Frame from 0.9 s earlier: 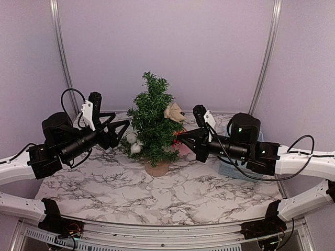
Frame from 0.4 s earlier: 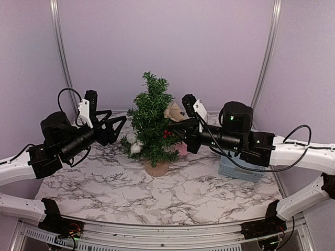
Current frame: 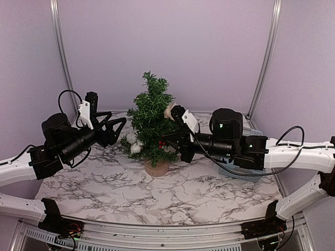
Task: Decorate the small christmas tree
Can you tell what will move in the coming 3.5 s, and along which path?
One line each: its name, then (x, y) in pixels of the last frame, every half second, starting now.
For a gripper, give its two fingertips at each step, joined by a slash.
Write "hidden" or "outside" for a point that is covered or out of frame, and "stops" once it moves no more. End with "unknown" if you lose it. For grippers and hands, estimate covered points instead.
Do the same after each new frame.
red berry sprig: (161, 144) (167, 134) (166, 133) (164, 134) (165, 133) (168, 132) stops
robot's left gripper: (111, 114)/(125, 120) (111, 114)/(125, 120) (110, 114)/(125, 119) (110, 113)/(124, 119) (110, 113)/(125, 119) (110, 113)/(125, 119) (111, 114)/(126, 120) (95, 109)/(110, 109)
robot's right gripper: (163, 138)/(163, 138) (169, 130)/(169, 129) (167, 129)/(167, 129) (165, 130)/(165, 130) (164, 134)/(165, 132) (162, 135)/(169, 128) (167, 134)/(178, 122) (202, 113)/(216, 105)

